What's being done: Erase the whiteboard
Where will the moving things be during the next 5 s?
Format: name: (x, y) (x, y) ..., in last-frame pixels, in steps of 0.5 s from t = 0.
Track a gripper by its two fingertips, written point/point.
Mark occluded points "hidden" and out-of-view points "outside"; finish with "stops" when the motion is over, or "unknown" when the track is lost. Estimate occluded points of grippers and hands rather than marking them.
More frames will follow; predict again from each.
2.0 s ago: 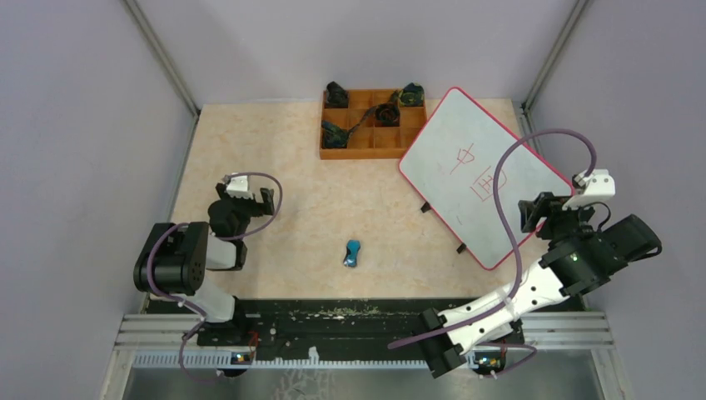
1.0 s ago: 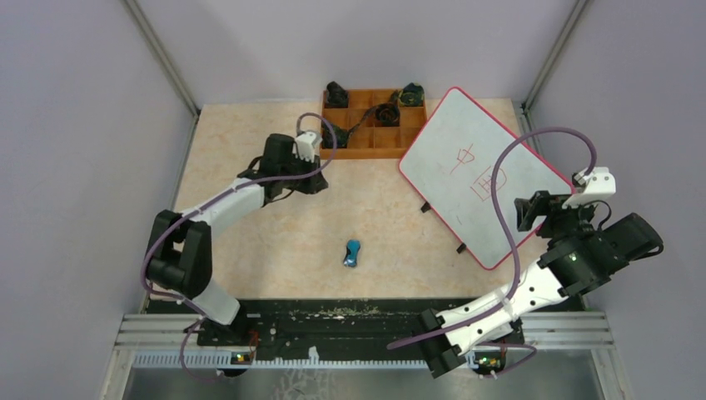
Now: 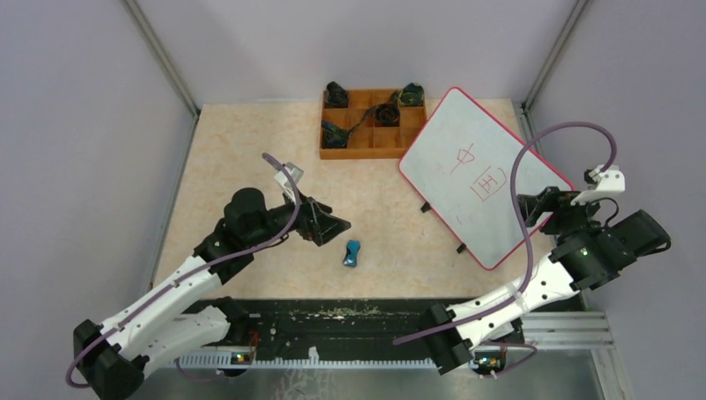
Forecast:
blue eraser: (352, 253) (352, 253) (352, 253) (351, 253) (350, 252) (358, 235) (372, 206) (389, 179) (408, 162) (419, 160) (429, 158)
robot's left gripper: (333, 210)/(351, 223) (331, 227)/(352, 232) (337, 248)/(358, 253) (343, 251)/(360, 255) (349, 253)/(353, 254) (353, 235)/(353, 235) (366, 203)/(366, 203) (390, 182)/(390, 183) (411, 163)/(411, 163) (421, 165)/(422, 166) (430, 165)/(431, 166)
robot's right gripper: (521, 194)/(550, 195) (524, 193)/(554, 195) (529, 193)/(559, 195) (530, 193)/(560, 196) (530, 194)/(560, 196) (549, 183)/(581, 186) (581, 182)/(608, 183) (567, 189)/(590, 186) (562, 192)/(579, 190) (555, 190)/(564, 189) (551, 192)/(551, 192)

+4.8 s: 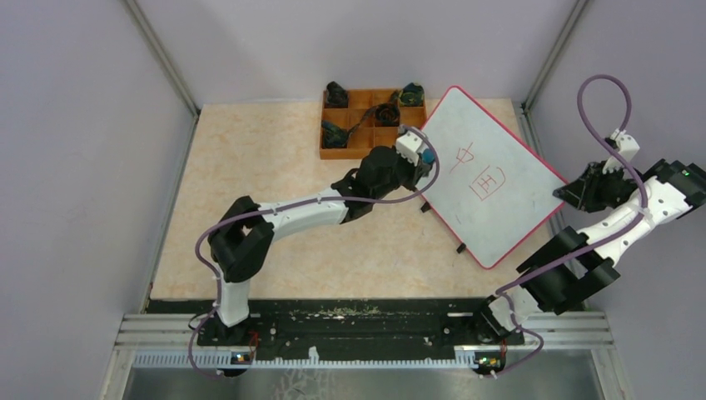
blue eraser: (426, 159) (437, 155) (437, 138) (438, 125) (441, 126) (464, 136) (474, 142) (447, 130) (447, 129) (466, 136) (479, 141)
robot's left gripper: (428, 165)/(429, 165) (438, 161)/(439, 162) (455, 145)/(457, 147) (433, 125)/(435, 126) (441, 132)/(443, 133) (461, 141)/(463, 142) (476, 150)/(477, 152) (446, 135)/(447, 136) (445, 136)/(446, 137) (469, 144)/(470, 145) (480, 148)/(481, 149)

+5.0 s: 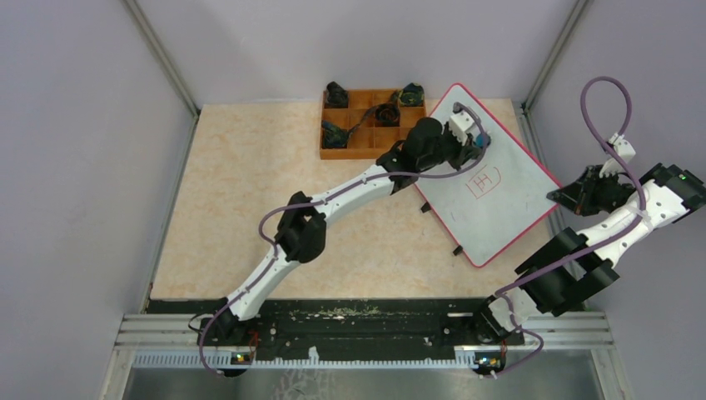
blue eraser: (480, 141) (444, 118) (452, 125) (461, 131) (494, 149) (474, 138) (460, 140) (464, 150) (440, 144) (449, 152) (458, 168)
robot's left gripper: (479, 147)/(480, 149) (445, 125)/(446, 126) (453, 137)/(454, 138) (459, 138)/(460, 139) (495, 156)/(496, 158) (475, 140)/(476, 142) (454, 143)/(456, 145) (465, 160)/(466, 162) (436, 148)/(437, 150) (446, 158)/(447, 160) (458, 174)/(460, 176)

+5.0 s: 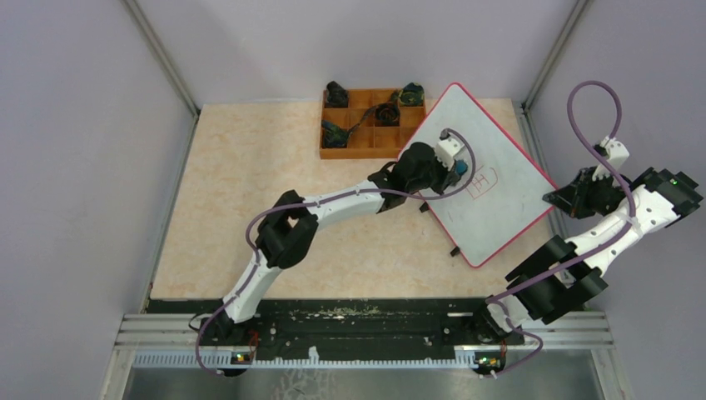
blue eraser: (459, 169) (426, 159) (451, 166) (484, 187) (501, 214) (460, 179) (464, 173) (503, 187) (467, 157) (461, 148) (502, 183)
robot's left gripper: (455, 174)/(457, 176) (424, 164)/(426, 166) (450, 174)/(451, 175) (482, 197)/(484, 199) (498, 218)/(499, 220) (455, 180)/(456, 181) (464, 176)/(466, 177) (500, 190)/(501, 192) (462, 160)/(464, 161) (459, 156)/(461, 157) (506, 187)/(508, 189)

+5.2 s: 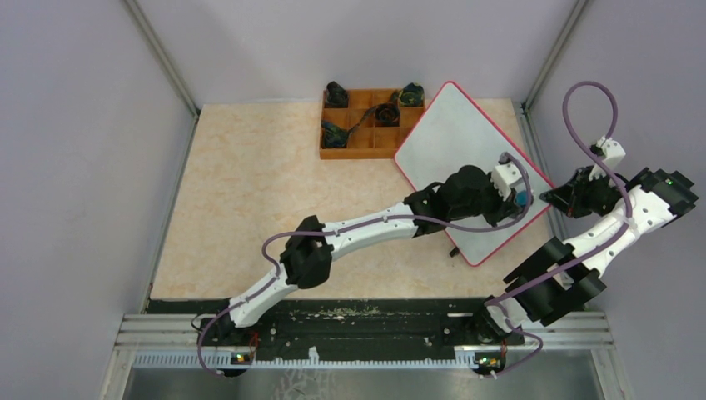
blue eraser: (522, 200) (486, 156) (477, 151) (502, 182) (483, 181) (455, 164) (470, 183) (466, 180) (412, 131) (355, 121) (329, 169)
robot's left gripper: (517, 203)/(519, 205) (480, 160)/(482, 161) (472, 156)/(474, 157) (503, 190)/(505, 192) (473, 186)/(475, 188) (452, 171)/(454, 172) (479, 192)/(481, 194) (464, 185)/(466, 187) (412, 142)/(422, 148) (345, 114)/(355, 117) (327, 164)/(336, 166)
robot's right gripper: (543, 195)/(543, 195) (542, 194)/(543, 194) (543, 195)/(543, 195) (543, 195)/(544, 195) (542, 194)/(542, 194) (542, 194)/(542, 194) (542, 194)/(542, 194) (538, 193)/(538, 193) (537, 195)/(555, 193) (585, 137)/(617, 138) (540, 123)/(571, 116)

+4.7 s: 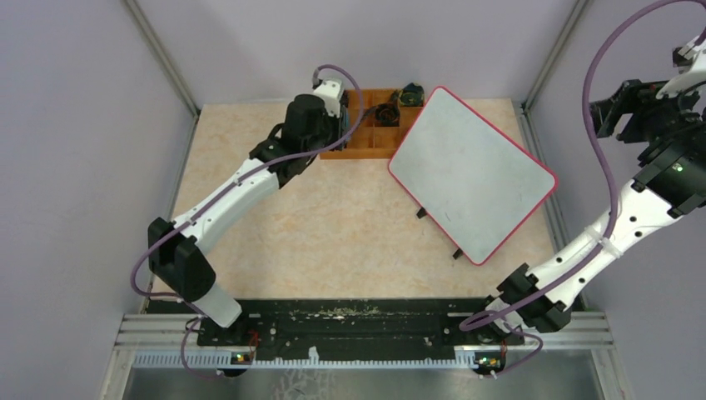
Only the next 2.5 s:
blue eraser: (343, 124) (323, 192) (316, 206) (312, 211) stops
robot's left gripper: (339, 128)/(348, 130) (322, 173)/(330, 175) (303, 192)/(319, 193) (288, 178)/(311, 177) (255, 171)/(284, 164) (258, 185)/(287, 176)
robot's right gripper: (590, 104)/(626, 100) (515, 151)/(544, 143) (487, 197)/(512, 190) (465, 155)/(484, 146) (402, 185)/(419, 173) (398, 198)/(416, 184)

